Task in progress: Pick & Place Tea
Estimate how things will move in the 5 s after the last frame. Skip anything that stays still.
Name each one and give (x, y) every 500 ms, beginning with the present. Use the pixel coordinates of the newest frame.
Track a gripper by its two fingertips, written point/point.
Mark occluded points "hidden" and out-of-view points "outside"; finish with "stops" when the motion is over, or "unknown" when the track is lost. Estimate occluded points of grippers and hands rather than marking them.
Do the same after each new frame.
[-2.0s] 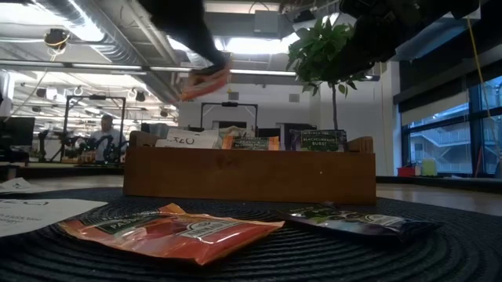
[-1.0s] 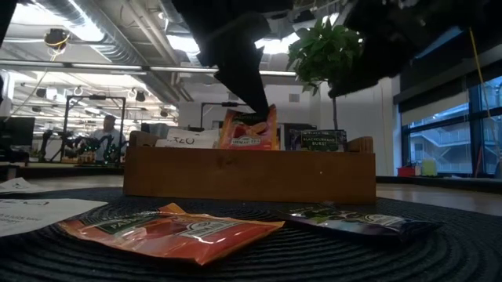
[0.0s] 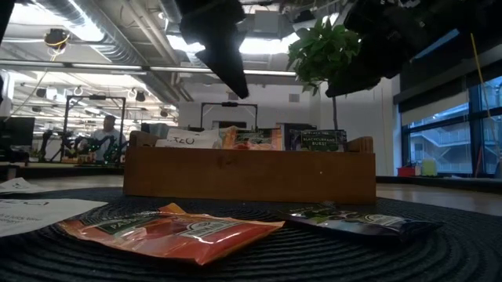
dark purple tea packet: (353, 221) (353, 221) (353, 221) (353, 221) (353, 221) (353, 221) (353, 221) (359, 218) (361, 216) (341, 217) (336, 218)
robot's left gripper: (243, 93)/(244, 96) (218, 99)/(222, 99) (207, 103)/(210, 103) (206, 103)/(210, 103) (203, 108)/(205, 106) (195, 111)/(194, 109) (195, 111)/(194, 108) (196, 111)/(194, 108) (196, 111)/(194, 108) (195, 111)/(194, 108) (200, 108)/(199, 105)
robot's right gripper: (326, 90)/(324, 95) (321, 82)/(320, 88) (323, 84)/(321, 91) (326, 69)/(321, 78) outside (318, 97)/(293, 102) (306, 197)/(281, 188) (319, 220)/(305, 215) (314, 219)/(312, 219) (302, 131)/(301, 131) (354, 115)/(341, 120)

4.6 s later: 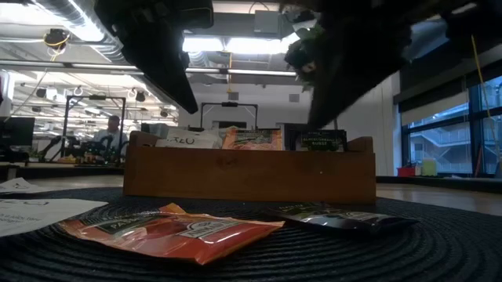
dark purple tea packet: (336, 218) (336, 218) (336, 218) (336, 218) (339, 217) (336, 212) (333, 167) (333, 97) (327, 97) (319, 128) (318, 140)
robot's right gripper: (313, 128)/(313, 128) (348, 121)/(330, 126) (321, 113)/(302, 122) (287, 125)/(273, 135) (304, 200)/(285, 192) (308, 223)/(297, 217) (301, 217)/(301, 217) (310, 91)/(310, 91) (316, 104)/(316, 104) (310, 118)/(311, 117) (310, 124)/(313, 116)

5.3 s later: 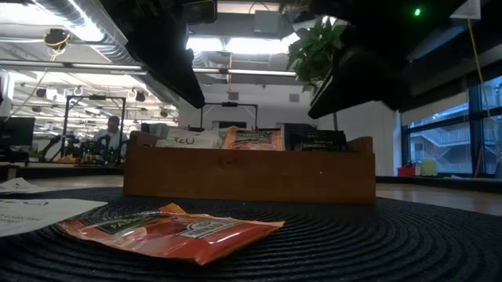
orange tea packet: (171, 233) (171, 233) (171, 233) (171, 231) (175, 233) (176, 233) (181, 217) (187, 141) (314, 53) (336, 13) (298, 8)
white Tazo tea packet: (27, 215) (27, 215) (27, 215) (27, 215) (27, 215) (27, 215) (24, 210) (4, 185) (22, 217) (25, 224) (25, 224)
robot's left gripper: (203, 105)/(202, 102) (211, 77)/(208, 66) (191, 74)/(174, 44) (145, 248)/(125, 245) (154, 247)/(136, 245) (160, 244)/(144, 242) (157, 245)/(140, 244) outside outside (268, 7)/outside (258, 19)/(259, 6)
robot's right gripper: (309, 116)/(311, 108) (323, 140)/(314, 136) (280, 68)/(267, 82) (281, 130)/(282, 150) (277, 168)/(290, 190) (262, 210)/(279, 233) (267, 220)/(268, 221) (264, 133)/(264, 134) (362, 42)/(362, 42) (370, 28)/(370, 29) (321, 26)/(321, 26)

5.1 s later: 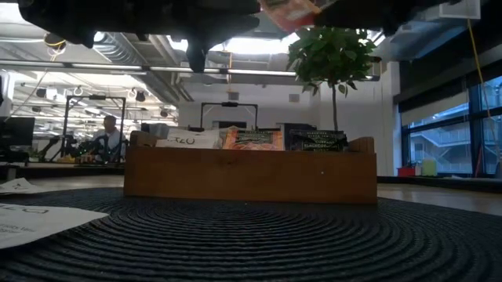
orange tea packet: (289, 8) (271, 1) (269, 0) (269, 0) (265, 8) (259, 24) (258, 30) (258, 36) (257, 59) (254, 112) (251, 148)
robot's left gripper: (258, 20)/(259, 8) (259, 9)/outside outside outside (258, 10)/(258, 10) (249, 32)/(249, 31) (249, 34)/(249, 34) (249, 35)/(249, 34) (227, 41)/(226, 38) (210, 13)/(209, 10) (210, 15)/(208, 11)
robot's right gripper: (312, 22)/(312, 22) (290, 10)/(291, 10) (285, 0)/(285, 1) outside (311, 25)/(308, 41) (297, 9)/(292, 28) (276, 6)/(271, 23) (263, 12)/(263, 13) (264, 28)/(264, 28) (250, 99)/(250, 99) (253, 127)/(253, 127)

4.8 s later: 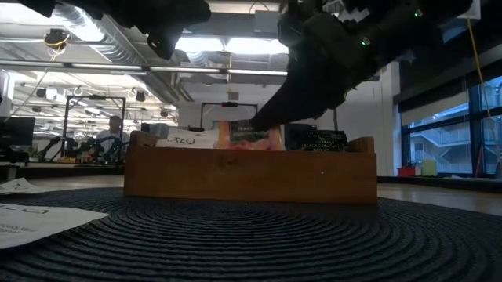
dark purple tea packet: (318, 149) (318, 149) (318, 149) (318, 149) (318, 149) (318, 149) (318, 149) (318, 149) (317, 150) (314, 150) (308, 149)
white Tazo tea packet: (25, 224) (25, 224) (25, 224) (25, 224) (25, 224) (25, 224) (25, 224) (25, 224) (45, 243) (58, 234) (101, 159)
robot's left gripper: (210, 14)/(208, 11) (210, 14)/(208, 11) (180, 22)/(178, 17) (74, 78)/(61, 67) (81, 80)/(64, 65) (75, 135)/(12, 88) (61, 176)/(18, 161) (63, 178)/(25, 170) (58, 258)/(8, 272) (56, 278)/outside (70, 160)/(70, 160)
robot's right gripper: (251, 125)/(251, 125) (252, 125)/(253, 127) (261, 60)/(263, 68) (261, 78)/(263, 85) (259, 73)/(261, 81) (259, 74)/(261, 81) (260, 76)/(262, 83) (261, 77)/(262, 84) (263, 80)/(264, 87) (262, 80)/(264, 87) (257, 70)/(259, 77)

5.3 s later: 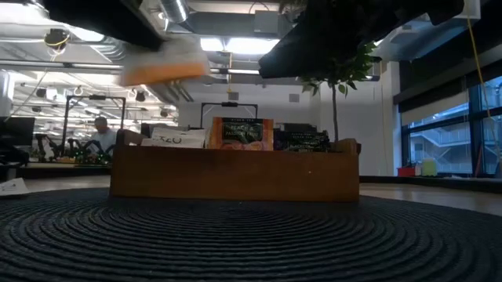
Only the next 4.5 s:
white Tazo tea packet: (163, 61) (170, 109) (166, 131) (156, 136) (152, 140) stops
wooden tea box: (235, 172) (235, 172) (231, 172) (225, 171) (222, 171) stops
robot's left gripper: (163, 49)/(162, 49) (181, 101)/(181, 101) (165, 110)/(165, 110) (163, 110)/(162, 110) (158, 110)/(151, 112) (167, 99)/(165, 97) (160, 113)/(161, 101) (156, 130)/(156, 115) (156, 130)/(154, 115) (152, 127)/(150, 118)
robot's right gripper: (258, 68)/(258, 75) (261, 75)/(262, 82) stops

